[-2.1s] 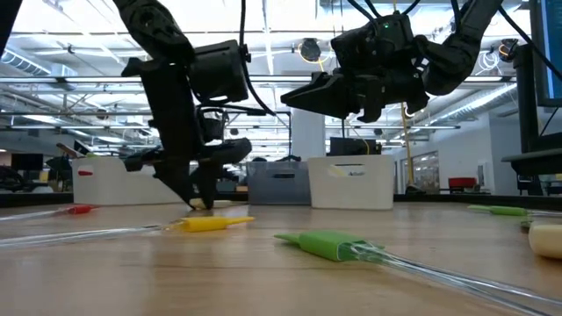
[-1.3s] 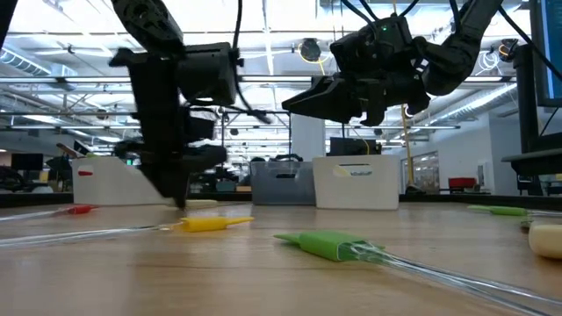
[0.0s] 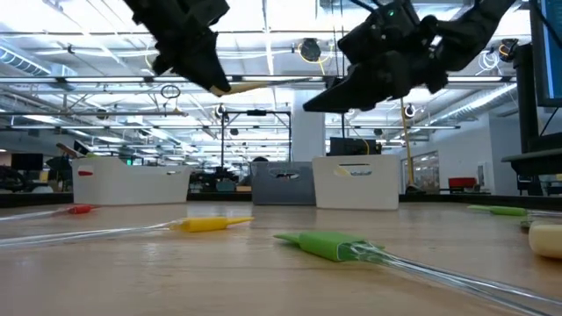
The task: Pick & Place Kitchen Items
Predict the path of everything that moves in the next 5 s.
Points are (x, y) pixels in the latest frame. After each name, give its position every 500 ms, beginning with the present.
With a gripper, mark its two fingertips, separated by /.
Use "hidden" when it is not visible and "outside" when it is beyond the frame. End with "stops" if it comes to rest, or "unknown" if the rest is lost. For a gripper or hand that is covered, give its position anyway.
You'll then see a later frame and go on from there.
knife with slim wooden handle: (261, 84) (303, 55) (316, 86) (329, 116) (342, 147) (339, 151) (336, 155) (336, 159) (343, 162) (350, 165) (354, 167)
robot's left gripper: (224, 93)/(227, 91) (266, 65)/(269, 64) (303, 101)/(305, 101) (297, 144)/(299, 145) (304, 143)/(305, 144) (297, 145)/(299, 146) (301, 144)/(303, 145) (302, 143)/(305, 144) (316, 138)/(319, 138) (326, 134)/(329, 133) (327, 132)/(333, 131)
robot's right gripper: (317, 103)/(310, 106) (369, 94)/(360, 99) (408, 92)/(399, 98) (410, 98)/(404, 103) (401, 116)/(404, 117) (392, 141)/(396, 141) (375, 147)/(375, 147) (373, 165)/(373, 165) (372, 167)/(372, 167) stops

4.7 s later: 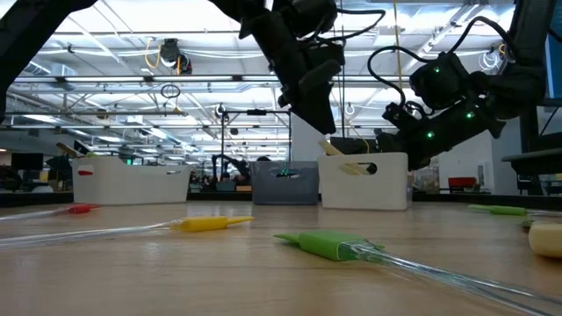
knife with thick wooden handle: (551, 239) (551, 239) (551, 239) (551, 239) (551, 239) (551, 239) (545, 237) (512, 229) (479, 221) (431, 179) (383, 137)
robot's left gripper: (327, 132)/(333, 131) (327, 133)/(332, 132) (313, 135)/(318, 135) (309, 104)/(313, 100) (290, 88)/(294, 82) (270, 93)/(273, 86) (272, 90)/(276, 82) stops
robot's right gripper: (369, 168)/(369, 168) (366, 163)/(366, 163) (357, 141)/(361, 141) (366, 88)/(357, 98) (433, 63)/(400, 84) (524, 118)/(451, 143) outside/(510, 267) (560, 310)/(524, 300) (465, 215)/(442, 213) (372, 81)/(363, 82) (341, 61)/(334, 61)

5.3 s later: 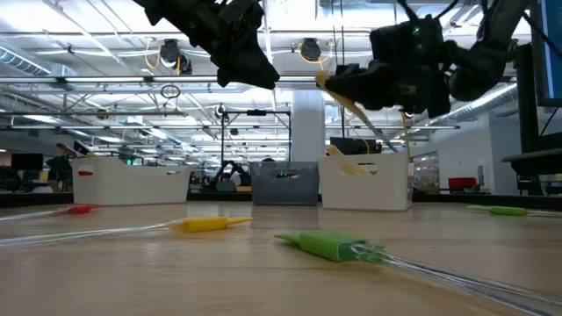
knife with thick wooden handle: (355, 111) (355, 158) (355, 158) (356, 160) (358, 165) stops
robot's left gripper: (275, 87)/(278, 80) (274, 88)/(277, 82) (273, 89)/(276, 82) (273, 89)/(276, 82) (264, 98)/(267, 91) (243, 104)/(249, 96) (143, 166)/(155, 165) (104, 176)/(118, 174) (76, 206)/(94, 203) (75, 207)/(93, 204) (71, 208)/(88, 206)
robot's right gripper: (328, 86)/(323, 85) (329, 138)/(324, 138) (330, 138)/(324, 136) (329, 133)/(324, 131) (335, 104)/(328, 105) (346, 81)/(330, 87) (350, 78)/(332, 82) (353, 86)/(335, 88) (353, 88)/(336, 90) (353, 88)/(336, 90) (362, 106)/(343, 110)

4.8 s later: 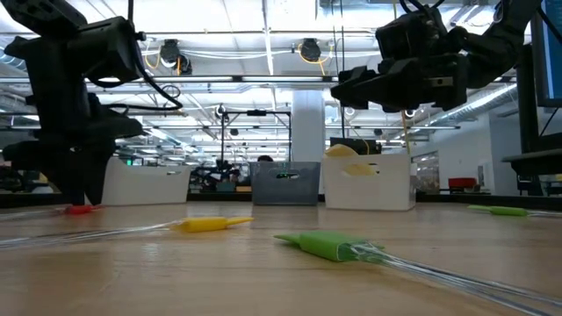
knife with thick wooden handle: (359, 168) (359, 168) (359, 168) (359, 168) (359, 168) (359, 168) (360, 168) (361, 168) (367, 167) stops
red silicone brush with clear handle: (44, 212) (40, 214) (41, 213) (31, 208) (81, 189) (207, 104) (256, 107) (289, 130) (283, 166) (277, 185) (278, 194)
robot's left gripper: (79, 206)/(93, 204) (55, 211)/(85, 207) (66, 211)/(93, 207) (66, 219)/(77, 219) (130, 191)/(130, 190) (236, 91)/(237, 91) (275, 66)/(275, 66) (307, 100)/(307, 99) (305, 149)/(305, 149) (292, 164)/(294, 163) (291, 159)/(299, 156)
robot's right gripper: (355, 91)/(337, 93) (365, 112)/(346, 114) (365, 113)/(346, 113) (370, 119)/(350, 119) (369, 117)/(348, 117) (371, 120)/(351, 122) (379, 134)/(360, 141) (384, 164)/(369, 167) (396, 163)/(380, 168) (395, 153)/(379, 159) (392, 149)/(376, 154)

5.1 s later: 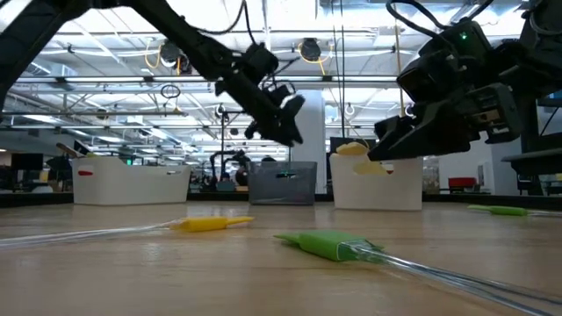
yellow silicone brush with clear handle: (127, 231) (127, 231) (127, 231) (127, 231) (127, 231) (127, 231) (127, 216) (166, 185) (215, 157) (253, 135) (275, 124)
robot's left gripper: (295, 147)/(303, 144) (307, 111)/(314, 105) (294, 110)/(303, 101) (245, 140)/(263, 123) (225, 182)/(247, 175) (205, 236)/(223, 247) (189, 250)/(195, 255) (227, 198)/(229, 198) (278, 129)/(279, 129) (301, 106)/(302, 105) (291, 102)/(291, 102)
robot's right gripper: (392, 149)/(375, 153) (377, 120)/(361, 120) (373, 103)/(352, 98) (371, 96)/(349, 83) (370, 94)/(349, 81) (371, 97)/(349, 84) (371, 96)/(349, 82) (371, 96)/(349, 82) (372, 99)/(350, 86) (382, 125)/(355, 114) (385, 148)/(361, 143)

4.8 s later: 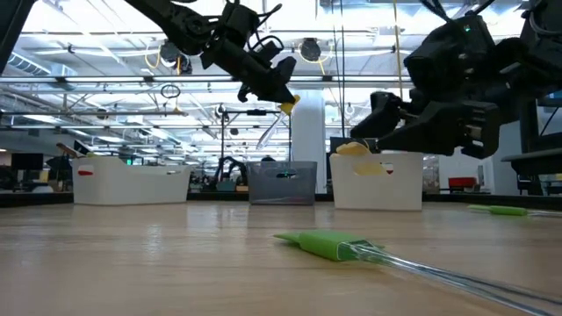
red silicone brush with clear handle: (278, 195) (278, 195) (278, 195) (278, 195) (273, 195) (262, 195) (256, 196) stops
yellow silicone brush with clear handle: (277, 122) (275, 130) (280, 161) (277, 175) (271, 177) (261, 183) (256, 186) (256, 186) (255, 188) (253, 192) (253, 193)
gray plastic bin: (282, 183) (282, 183) (282, 183) (282, 183) (276, 183) (264, 183) (257, 183) stops
robot's left gripper: (294, 102)/(294, 102) (292, 108)/(293, 108) (298, 140)/(298, 140) (294, 157)/(294, 157) (292, 162)/(292, 162) (281, 175)/(283, 175) (282, 175)/(284, 175) (282, 175)/(284, 175) (281, 175)/(287, 174) stops
robot's right gripper: (381, 139)/(356, 132) (387, 150)/(364, 150) (390, 151)/(369, 153) (392, 150)/(371, 153) (392, 150)/(372, 154) (397, 150)/(375, 155) (399, 149)/(376, 154) (399, 149)/(375, 153) (398, 149)/(375, 152) (398, 150)/(375, 152) (381, 159)/(368, 155)

